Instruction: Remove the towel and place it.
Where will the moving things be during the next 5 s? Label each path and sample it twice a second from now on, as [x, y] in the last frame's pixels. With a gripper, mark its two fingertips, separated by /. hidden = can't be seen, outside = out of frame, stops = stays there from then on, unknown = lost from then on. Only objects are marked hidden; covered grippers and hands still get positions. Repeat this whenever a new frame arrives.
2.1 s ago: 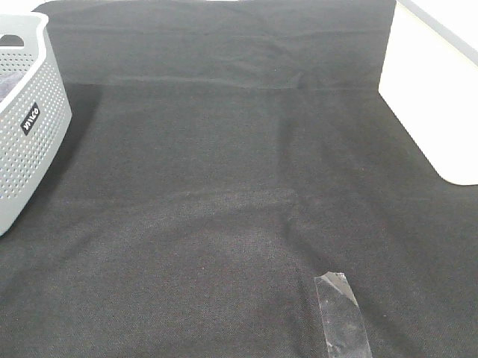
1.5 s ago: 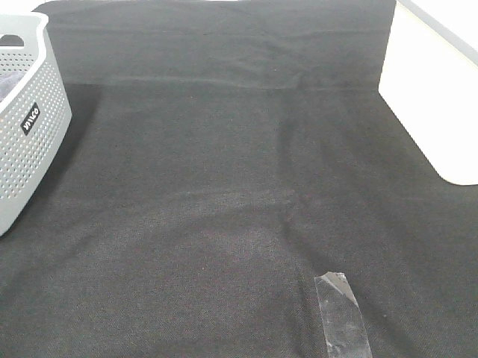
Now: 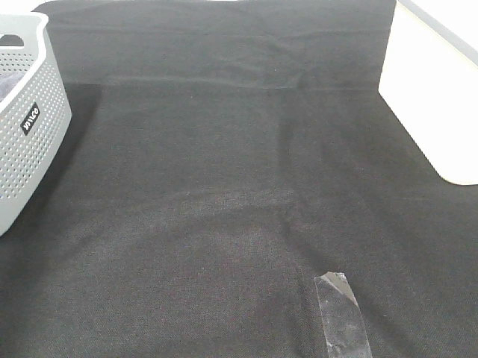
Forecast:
brown towel: hidden hidden hidden hidden hidden hidden hidden hidden [5, 71] [17, 42] [47, 38]

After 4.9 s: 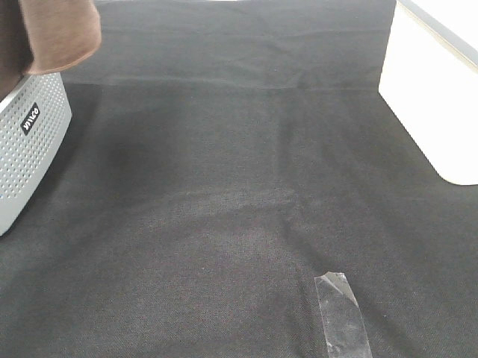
brown towel: [37, 37] [73, 39] [108, 45] [111, 50] [115, 55] [119, 66] [119, 68] [118, 66] [118, 66] [114, 55] [133, 49]
right gripper: outside outside outside [288, 122]/[311, 75] [263, 98]/[282, 58] [211, 112]/[230, 76] [190, 130]/[205, 104] [171, 135]/[177, 125] [165, 136]/[168, 131] [193, 82]/[195, 77] [209, 49]/[211, 45]

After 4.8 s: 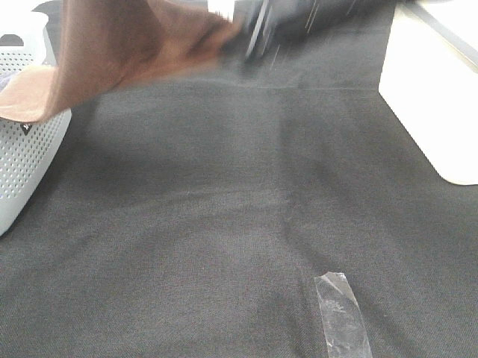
brown towel: [112, 48] [163, 50] [215, 52] [231, 44] [227, 37] [226, 33] [222, 26] [234, 36] [225, 42] [227, 45] [242, 56]

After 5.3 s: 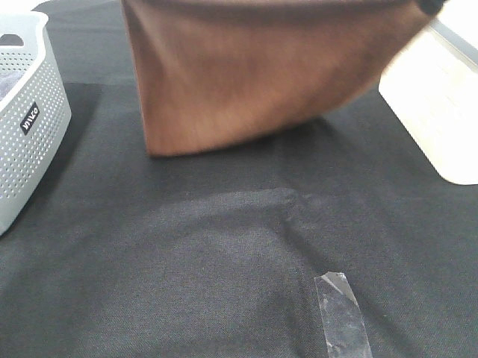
brown towel: [254, 67] [251, 124] [249, 182] [246, 230] [244, 245] [243, 260] [242, 261] [239, 258] stops
right gripper: [424, 12]/[420, 7] [442, 104]/[440, 99] [461, 196]/[459, 191] [475, 270]/[475, 265] outside outside outside outside outside outside outside

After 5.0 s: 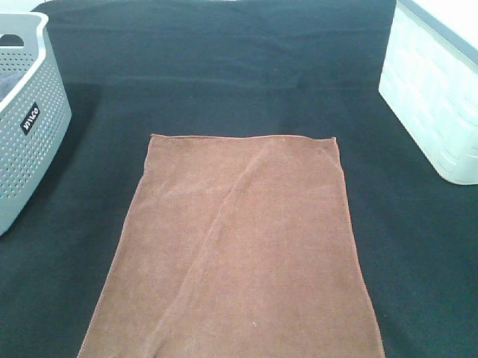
left gripper: outside outside outside [110, 57]/[61, 64] [133, 106]/[90, 113] [148, 130]/[110, 138] [159, 142]/[124, 151] [167, 149]/[132, 157] [182, 154]/[150, 159] [174, 161]/[162, 164] [169, 142]/[165, 145]
right gripper: outside outside outside [355, 50]/[390, 57] [338, 100]/[371, 107] [331, 124]/[364, 129] [326, 135]/[357, 138] [318, 139]/[345, 142] [314, 143]/[339, 146] [320, 148]/[330, 150] [328, 127]/[332, 130]

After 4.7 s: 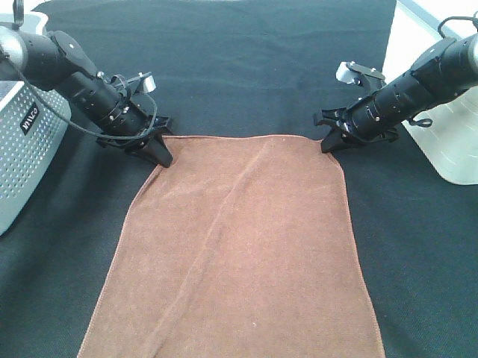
brown towel: [239, 257] [240, 246] [240, 233] [239, 218] stops
left gripper: [170, 163]/[166, 166] [169, 132]/[165, 135] [169, 100]/[165, 103] [177, 75]/[174, 78] [184, 77]/[182, 81] [186, 87]/[183, 90] [187, 91]/[184, 95] [186, 90]/[182, 92] [181, 82]/[171, 80] [176, 73]/[161, 66] [173, 31]/[159, 33]
right gripper: [323, 150]/[326, 151] [331, 116]/[335, 119] [336, 84]/[339, 88] [323, 66]/[326, 69] [315, 73]/[318, 77] [307, 84]/[310, 88] [299, 89]/[302, 93] [300, 89]/[304, 93] [304, 80]/[314, 86] [308, 68]/[323, 77] [307, 27]/[322, 36]

